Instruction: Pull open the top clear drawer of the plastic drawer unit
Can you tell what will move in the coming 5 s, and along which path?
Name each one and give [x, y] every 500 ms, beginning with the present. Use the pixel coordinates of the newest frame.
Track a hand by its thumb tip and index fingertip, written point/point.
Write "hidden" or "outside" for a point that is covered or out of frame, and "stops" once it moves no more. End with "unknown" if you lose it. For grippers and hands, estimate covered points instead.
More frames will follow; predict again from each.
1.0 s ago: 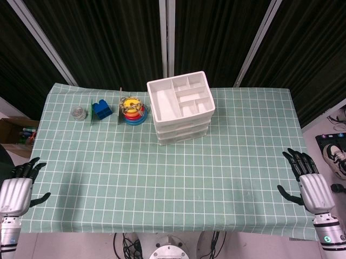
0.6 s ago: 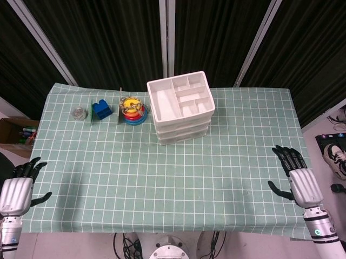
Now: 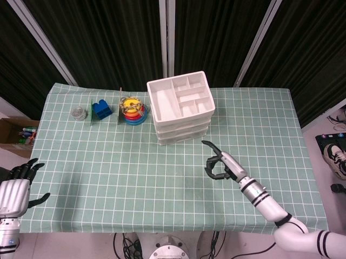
clear plastic drawer: [182, 110] [182, 110] [182, 110] [180, 110] [179, 111] [179, 118] [180, 119] [180, 119] [180, 120] [180, 125] [181, 134]
small grey-green block: hidden hidden hidden hidden hidden [169, 125] [169, 125] [169, 125] [169, 125] [169, 130] [169, 137]
right robot hand: [206, 168]/[202, 141] [189, 159]/[184, 132] [184, 153]/[178, 127] [181, 150]/[174, 126] [179, 150]/[171, 128] [182, 158]/[173, 135] [193, 163]/[184, 137] [202, 152]/[195, 126] [198, 147]/[189, 128] [200, 153]/[190, 134] [203, 164]/[192, 142]

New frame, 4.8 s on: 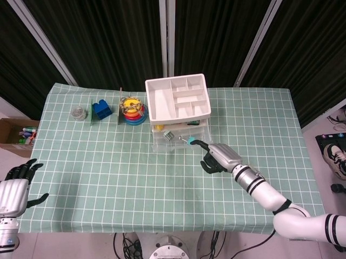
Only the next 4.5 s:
small grey-green block: [169, 135] [169, 140] [169, 140] [169, 140] hidden hidden hidden hidden [190, 184] [187, 195]
left robot hand: [48, 194]/[43, 165] [47, 195]/[41, 165] [46, 197]/[39, 167] [43, 199]/[36, 170] [42, 200]/[35, 170] [42, 200]/[34, 170] [41, 199]/[34, 170] [44, 197]/[37, 168] [46, 197]/[40, 167] [47, 197]/[40, 168]
right robot hand: [202, 162]/[191, 142] [205, 167]/[194, 142] [193, 155]/[172, 128] [176, 145]/[160, 127] [171, 144]/[159, 130] [171, 143]/[160, 132] [169, 140]/[159, 130] [184, 161]/[175, 150] [192, 185]/[183, 174] [187, 196]/[178, 187]

